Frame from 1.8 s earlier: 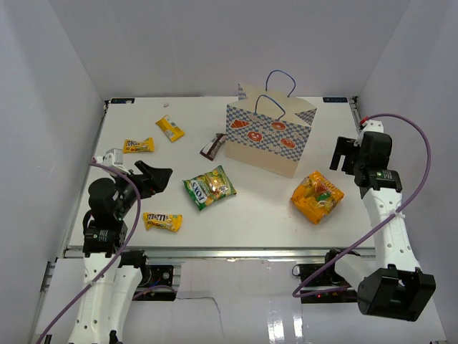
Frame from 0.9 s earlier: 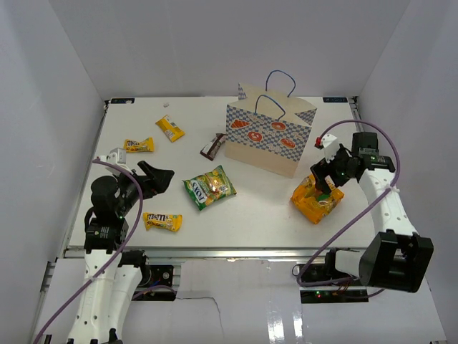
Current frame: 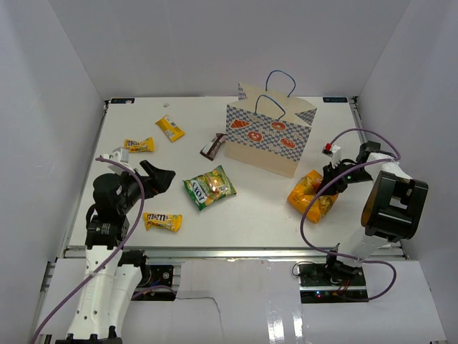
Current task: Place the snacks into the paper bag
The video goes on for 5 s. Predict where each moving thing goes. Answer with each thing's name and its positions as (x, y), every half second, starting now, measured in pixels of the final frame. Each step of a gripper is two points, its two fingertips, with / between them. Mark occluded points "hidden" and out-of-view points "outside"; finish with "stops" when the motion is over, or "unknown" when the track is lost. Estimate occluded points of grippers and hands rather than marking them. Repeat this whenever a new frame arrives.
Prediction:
orange snack bag: (313, 196) (330, 184) (340, 118) (315, 78) (284, 92) hidden hidden hidden hidden hidden hidden
green Fox's candy bag: (210, 188) (210, 188) (210, 188) (210, 188) (210, 188) (210, 188) (210, 188) (210, 188) (214, 185) (219, 184) (220, 180)
robot's left gripper: (156, 177)/(173, 171) (158, 177)/(175, 171) (159, 176)/(176, 171) (159, 176)/(176, 171) (160, 177)/(177, 173) (165, 176)/(180, 172) (190, 186)/(207, 181) (187, 193)/(209, 188) (195, 194)/(216, 188) (206, 191)/(209, 189) (210, 182)/(210, 182)
robot's right gripper: (317, 192)/(320, 190) (335, 181)/(338, 177) (354, 118)/(359, 114) (315, 64)/(320, 59) (287, 89)/(291, 84) (282, 111)/(290, 96) (292, 97)/(311, 73) (315, 159)/(333, 142) (307, 174)/(322, 156) (304, 180)/(318, 162) (298, 204)/(301, 181)

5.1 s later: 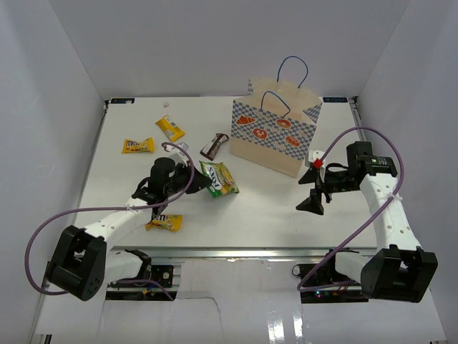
green Fox's candy bag: (219, 179) (220, 186) (219, 186) (220, 187) (226, 183) (248, 102) (277, 81) (286, 113) (286, 125) stops
yellow M&M's packet: (162, 221) (162, 221) (162, 221) (162, 221) (162, 221) (162, 221) (162, 221) (162, 221) (162, 221) (168, 213) (193, 142)
robot's left gripper: (211, 180)/(211, 180) (217, 183)/(217, 183) (218, 181)/(218, 181) (219, 182)/(219, 182) (209, 162)/(219, 157) (168, 160)/(183, 151) (162, 189)/(176, 174) (155, 221)/(167, 199) (155, 232)/(167, 211) (164, 215)/(168, 209) (190, 147)/(192, 144)
robot's right gripper: (295, 207)/(297, 183) (253, 222)/(251, 197) (222, 204)/(233, 181) (221, 188)/(221, 187) (228, 182)/(228, 180) (241, 113)/(241, 111) (293, 67)/(294, 65) (289, 93)/(299, 77) (307, 96)/(326, 74) (304, 126)/(317, 105) (302, 129)/(314, 108)

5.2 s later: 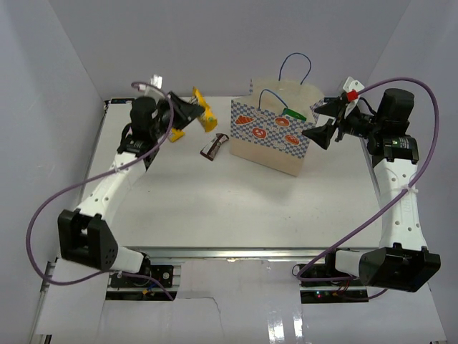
yellow M&M's packet: (203, 110) (240, 98) (270, 88) hidden hidden hidden hidden hidden hidden hidden hidden
brown chocolate bar: (214, 146) (214, 146) (214, 146) (214, 146) hidden hidden hidden hidden (229, 153) (301, 57) hidden
robot's left gripper: (201, 110)/(204, 108) (263, 64)/(265, 63) (265, 84)/(278, 80) (234, 78)/(254, 79) (147, 159)/(168, 152) (148, 185)/(165, 175) (145, 191)/(161, 179) (145, 191)/(160, 179) (156, 188)/(172, 177) (169, 184)/(185, 174) (166, 164)/(181, 150)
robot's right gripper: (302, 130)/(315, 109) (302, 133)/(314, 113) (301, 138)/(312, 118) (259, 182)/(255, 155) (237, 183)/(222, 167) (217, 153)/(203, 140) (215, 153)/(210, 149) (212, 178)/(211, 178) (223, 155)/(223, 154) (303, 50)/(304, 49) (293, 90)/(300, 81)

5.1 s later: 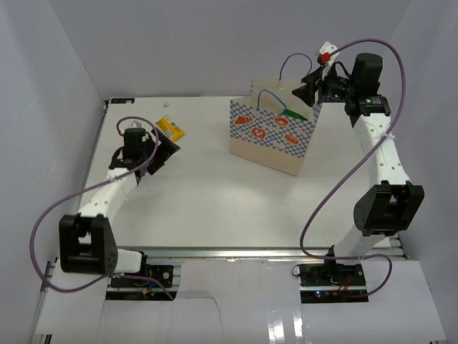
yellow snack bar: (170, 128) (170, 128) (170, 128) (172, 129) (183, 121) (225, 84) (273, 80) hidden hidden hidden hidden
robot's left gripper: (164, 162)/(179, 147) (165, 138)/(178, 125) (162, 133)/(175, 121) (168, 130)/(171, 128) (180, 127)/(181, 126) (235, 67)/(236, 67) (268, 81)/(272, 82) (247, 69)/(263, 72) (127, 143)/(144, 127) (135, 155)/(136, 133) (141, 155)/(139, 136)
robot's right gripper: (293, 91)/(302, 79) (316, 117)/(332, 100) (315, 127)/(330, 113) (314, 128)/(329, 114) (312, 129)/(325, 115) (313, 129)/(326, 114) (312, 129)/(325, 114) (312, 131)/(324, 115) (312, 137)/(324, 123) (310, 142)/(323, 128) (335, 125)/(357, 123)

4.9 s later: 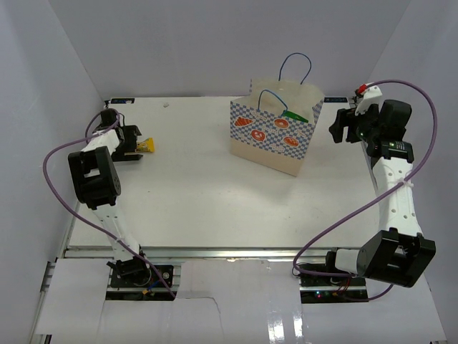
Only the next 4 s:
yellow M&M's packet: (138, 145) (139, 143) (157, 125) (242, 70) (267, 77) hidden hidden hidden hidden
robot's left gripper: (140, 155)/(139, 136) (141, 149)/(140, 143) (158, 124)/(159, 121) (249, 72)/(251, 73) (266, 79)/(272, 81) (251, 65)/(269, 71) (164, 130)/(189, 136) (153, 169)/(176, 168) (157, 171)/(180, 170)
robot's right gripper: (330, 128)/(351, 123) (338, 125)/(360, 125) (315, 139)/(331, 129) (311, 142)/(324, 129) (310, 145)/(322, 132) (313, 141)/(330, 127) (330, 134)/(354, 127) (337, 137)/(363, 135) (339, 138)/(367, 137)

